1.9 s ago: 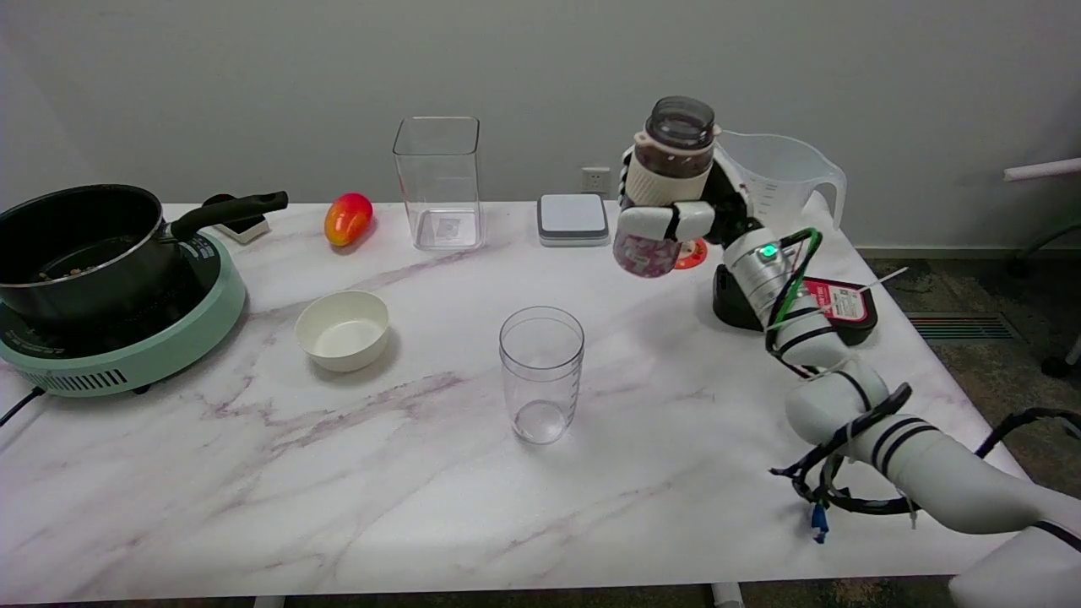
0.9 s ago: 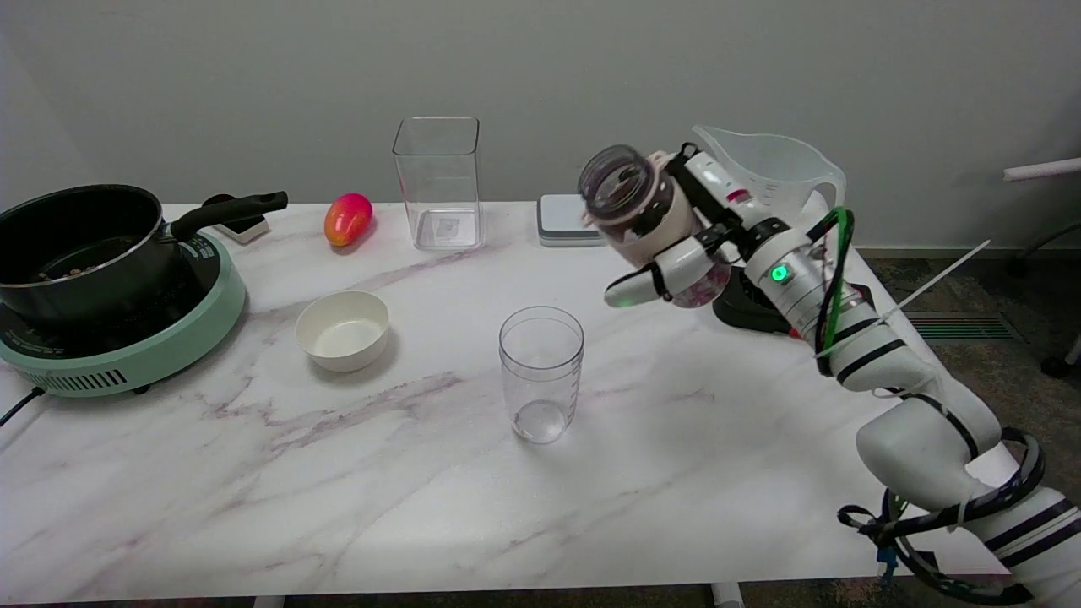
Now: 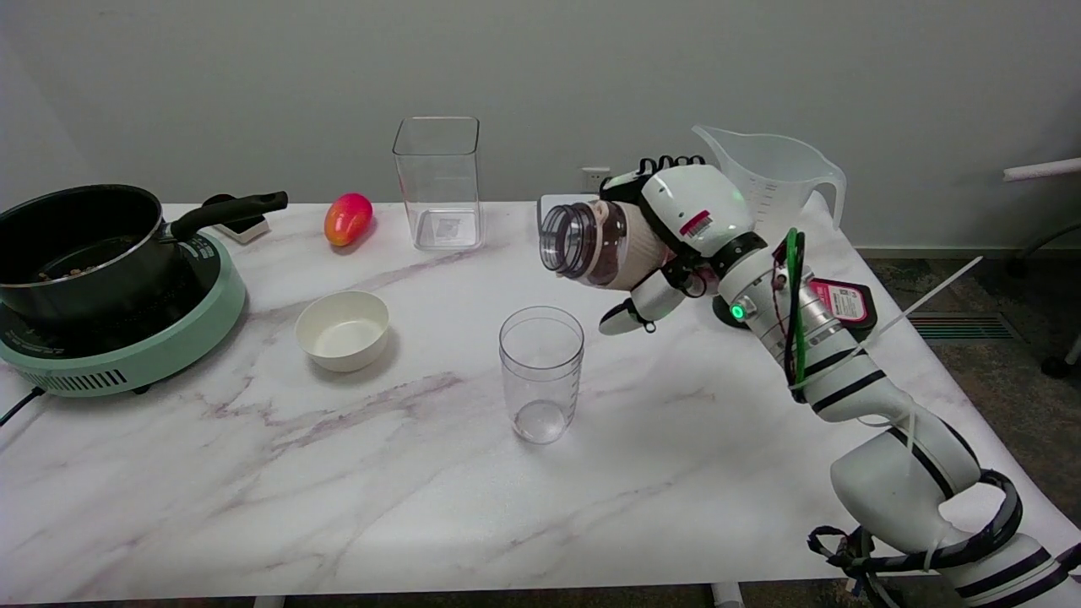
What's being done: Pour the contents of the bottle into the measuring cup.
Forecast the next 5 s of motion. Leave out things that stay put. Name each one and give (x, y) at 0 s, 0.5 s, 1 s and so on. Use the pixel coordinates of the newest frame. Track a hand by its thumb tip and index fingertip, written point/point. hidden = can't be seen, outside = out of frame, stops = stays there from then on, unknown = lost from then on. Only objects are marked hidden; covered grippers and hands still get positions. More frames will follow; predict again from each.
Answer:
clear bottle with pink sleeve: (635, 240) (646, 239) (657, 238) (652, 254) (645, 268) (647, 262) (652, 252) (641, 257) (637, 259) (637, 253) (641, 245)
five-fingered robot hand: (603, 328)/(605, 196) (611, 324)/(616, 198) (618, 320)/(628, 201) (624, 333)/(619, 216) (621, 343)/(606, 230) (627, 337)/(604, 231) (635, 328)/(605, 228) (626, 333)/(594, 239) (627, 332)/(589, 241) (631, 324)/(588, 239) (636, 315)/(588, 234)

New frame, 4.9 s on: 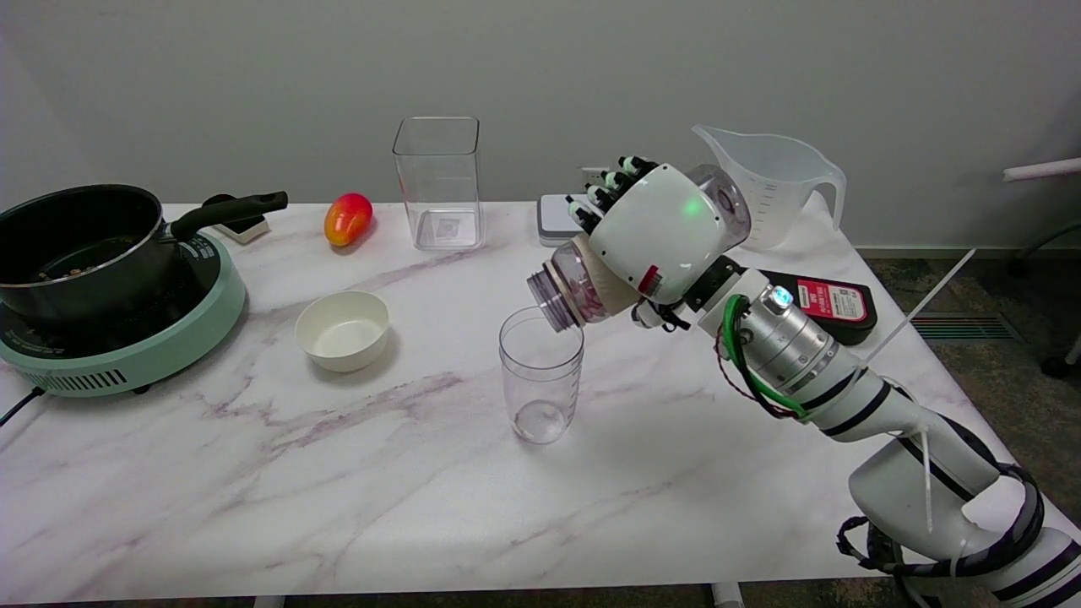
clear bottle with pink sleeve: (640, 247) (642, 240) (645, 233) (644, 232) (642, 234) (637, 240) (634, 243) (635, 234) (637, 225) (638, 217) (636, 214)
pink and white candy pieces: (589, 294) (583, 301) (566, 343) (556, 373) (550, 393) (550, 395) (548, 398) (546, 405) (544, 412) stops
five-fingered robot hand: (635, 316)/(588, 235) (639, 309)/(588, 230) (642, 301)/(588, 223) (642, 300)/(587, 222) (640, 300)/(584, 226) (635, 303)/(580, 236) (632, 304)/(576, 243) (634, 297)/(575, 235) (637, 290)/(574, 228) (638, 283)/(572, 221) (637, 281)/(570, 218)

